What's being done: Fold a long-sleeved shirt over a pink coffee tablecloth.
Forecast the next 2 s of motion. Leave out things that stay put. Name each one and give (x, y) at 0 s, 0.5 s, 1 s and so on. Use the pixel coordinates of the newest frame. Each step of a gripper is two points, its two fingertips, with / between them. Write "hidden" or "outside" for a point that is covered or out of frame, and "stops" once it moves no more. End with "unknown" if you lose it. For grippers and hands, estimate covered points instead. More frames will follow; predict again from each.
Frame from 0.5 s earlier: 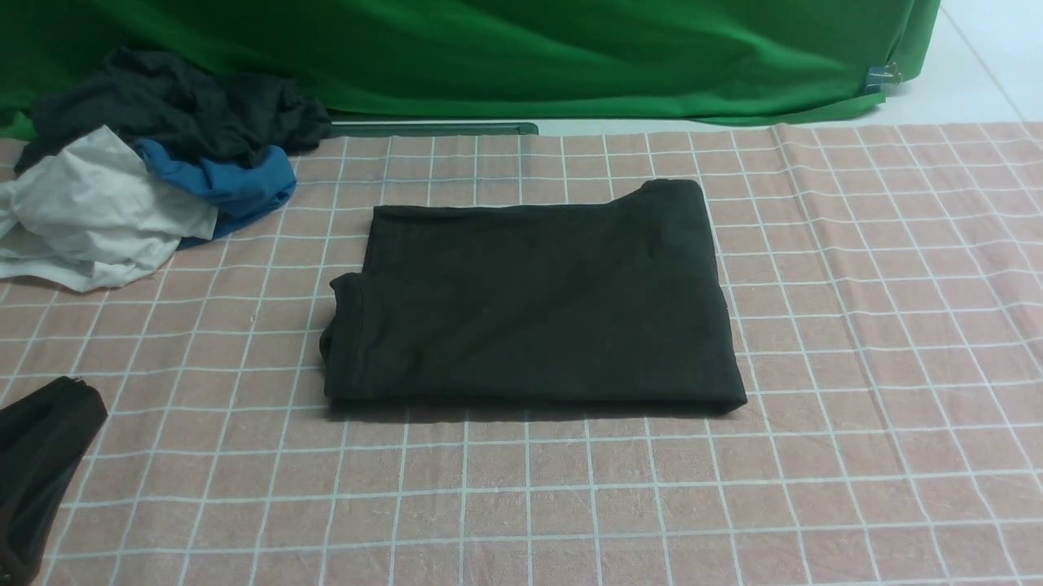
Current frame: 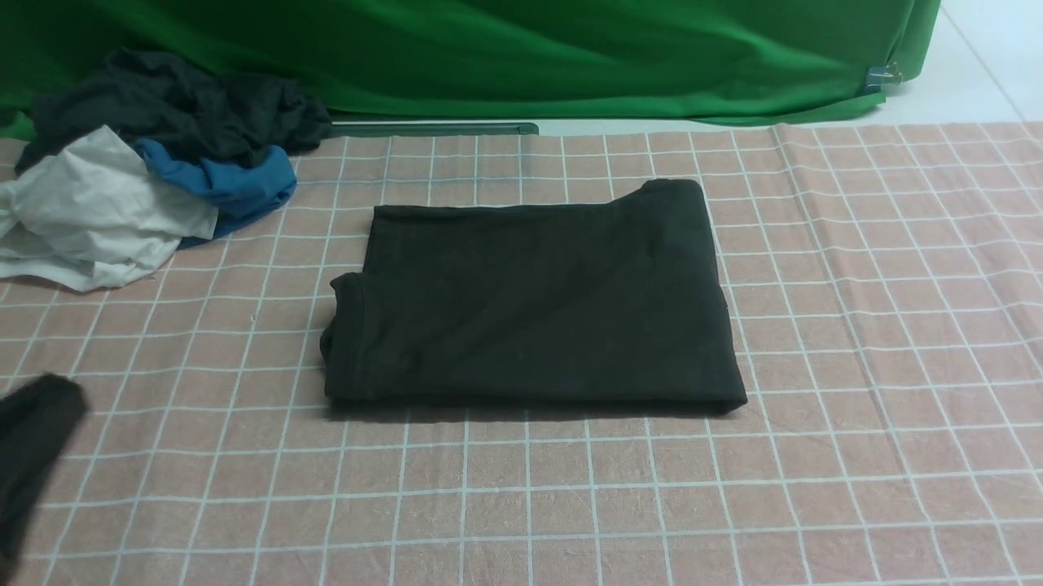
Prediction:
robot's left gripper: (54, 395)/(58, 397) (62, 480)/(66, 481) (80, 497)/(84, 498) stops

